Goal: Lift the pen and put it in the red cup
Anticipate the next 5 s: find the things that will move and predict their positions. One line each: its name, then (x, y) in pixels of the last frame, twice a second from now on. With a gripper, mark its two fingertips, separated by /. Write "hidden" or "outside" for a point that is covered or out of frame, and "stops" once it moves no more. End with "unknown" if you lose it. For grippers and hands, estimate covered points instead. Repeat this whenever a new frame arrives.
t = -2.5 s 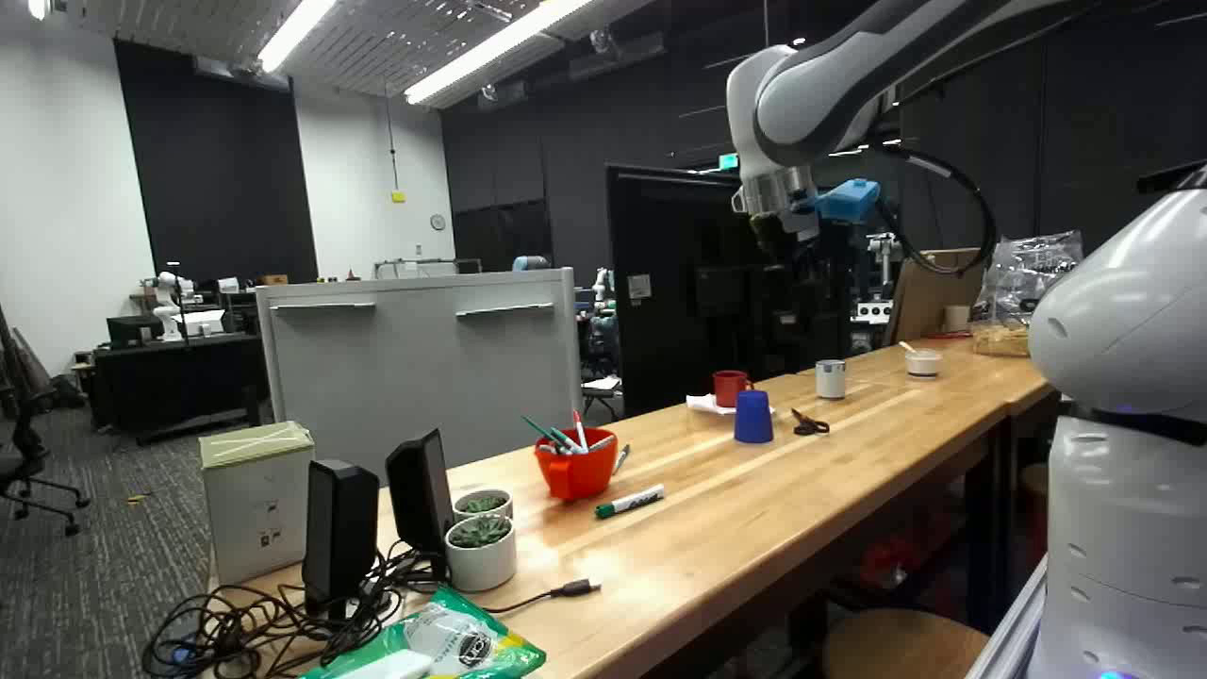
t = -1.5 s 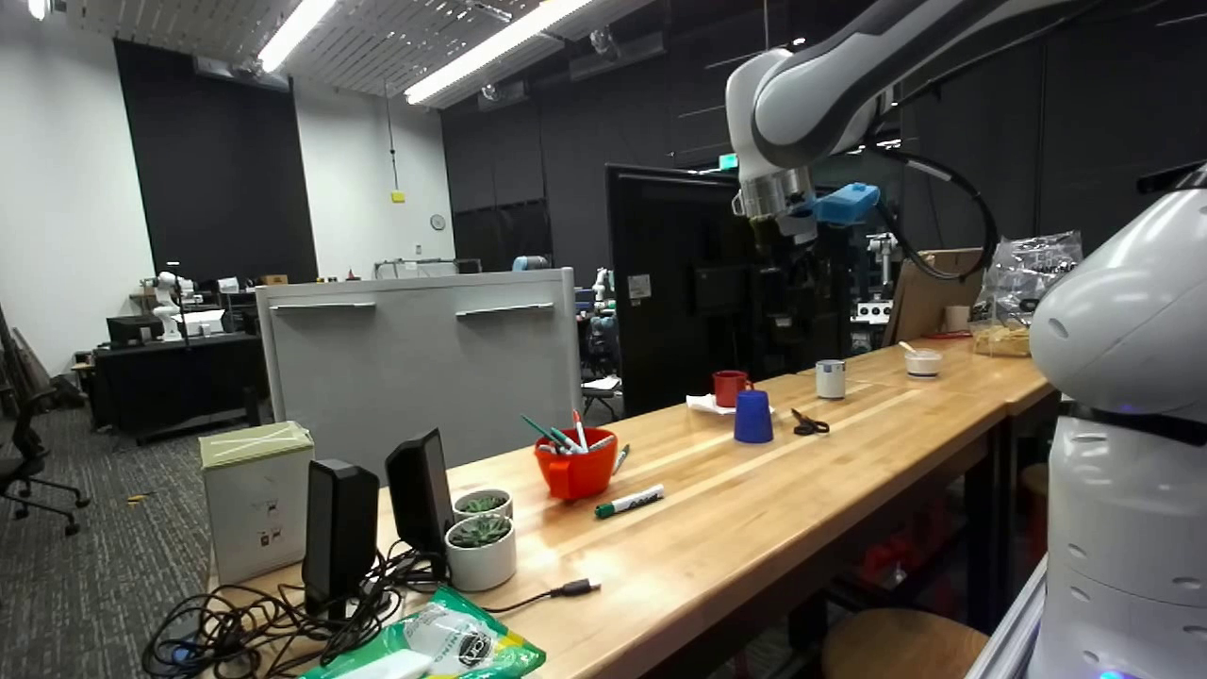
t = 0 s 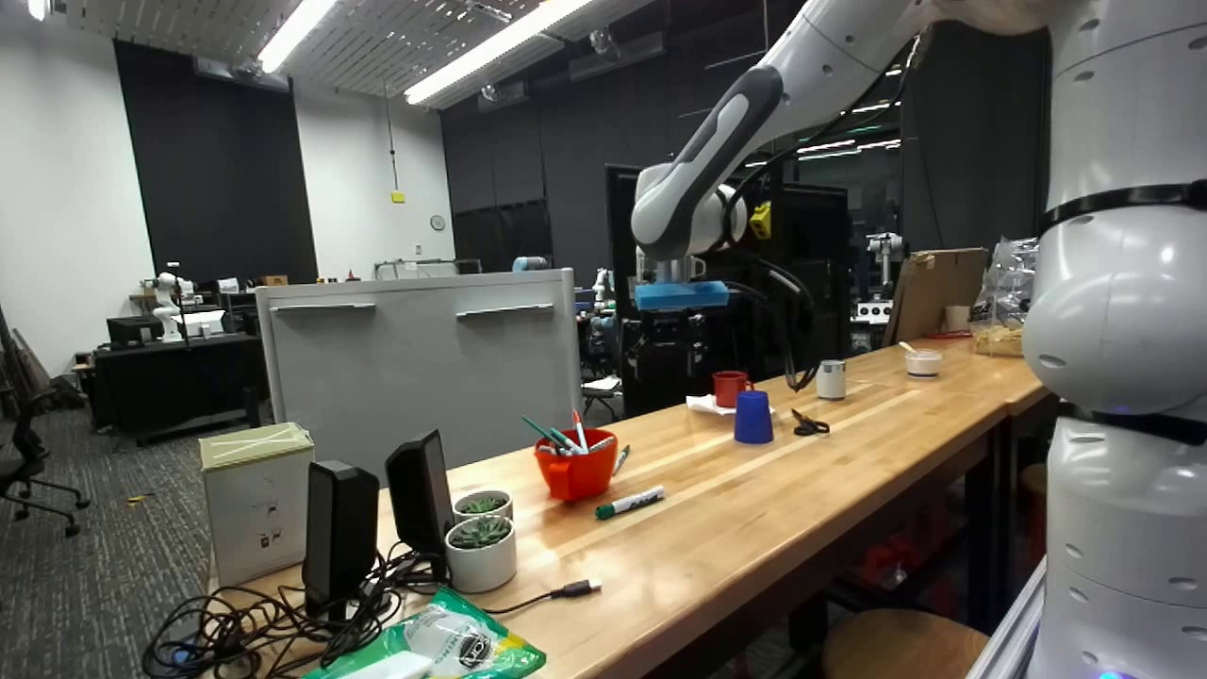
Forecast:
teal and grey pen: (619, 460) (619, 460) (619, 460) (619, 460) (619, 460) (619, 460) (619, 460) (619, 460) (620, 460) (622, 455) (622, 426)
gripper: (689, 375)/(641, 379) (671, 388)/(624, 389) (660, 407)/(616, 408) (657, 419)/(614, 419) (654, 433)/(612, 431) (650, 444)/(609, 442) (656, 451)/(617, 449) (641, 449)/(625, 448) (635, 449)/(629, 448) (637, 441)/(632, 441) (637, 414)/(633, 414)

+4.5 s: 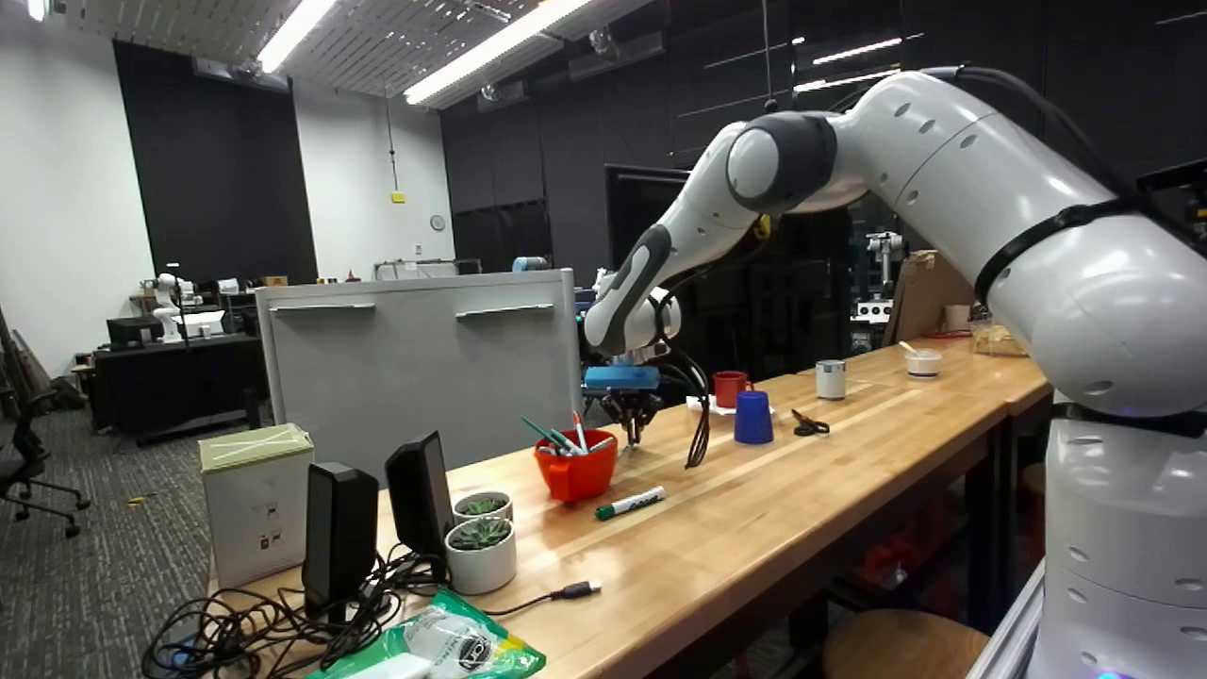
teal and grey pen: (622, 455) (622, 424) (609, 389) (596, 379) (600, 381) (607, 389) (610, 398) (612, 407) (613, 414) (613, 418) (613, 424)
gripper: (637, 441)/(632, 440) (637, 411)/(633, 411) (623, 374)/(618, 374) (604, 359)/(599, 359) (606, 361)/(601, 361) (612, 359)/(607, 359) (610, 365)/(605, 365) (612, 376)/(607, 376) (615, 386)/(610, 386) stops

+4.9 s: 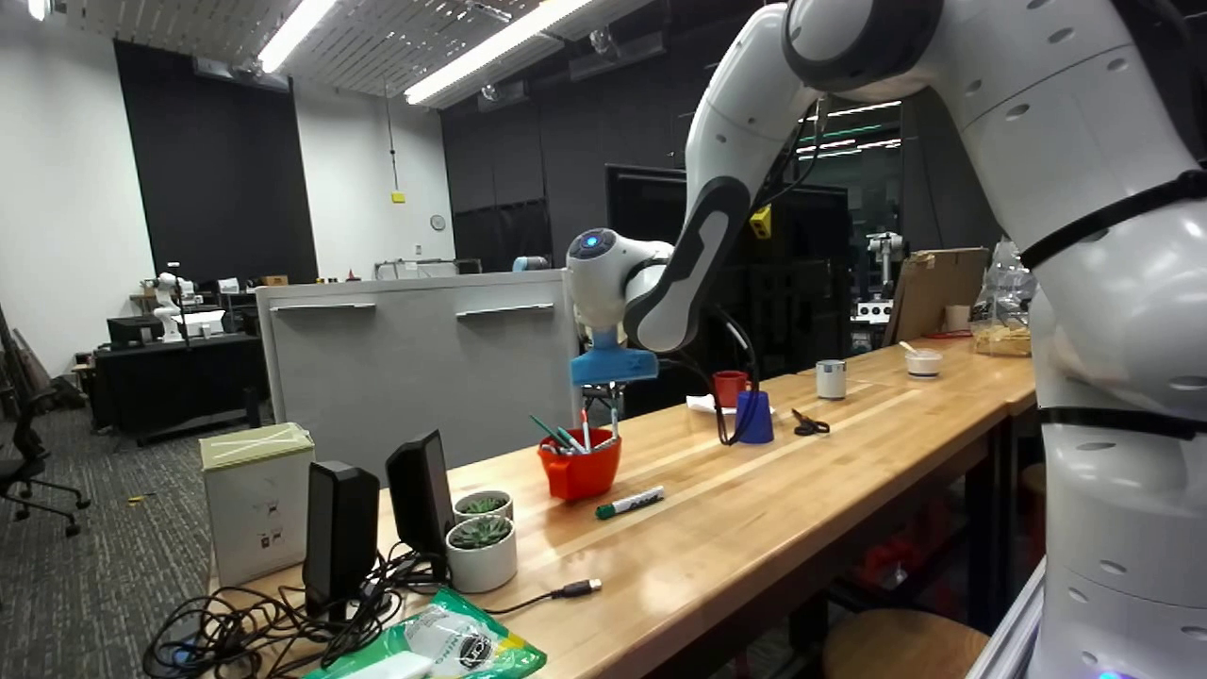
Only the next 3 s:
teal and grey pen: (615, 422) (604, 437) (598, 445) stops
gripper: (615, 394)/(610, 394) (622, 395)/(601, 398) (634, 389)/(591, 393) (643, 401)/(596, 402) (662, 391)/(611, 391) (690, 371)/(637, 373) (732, 350)/(689, 357)

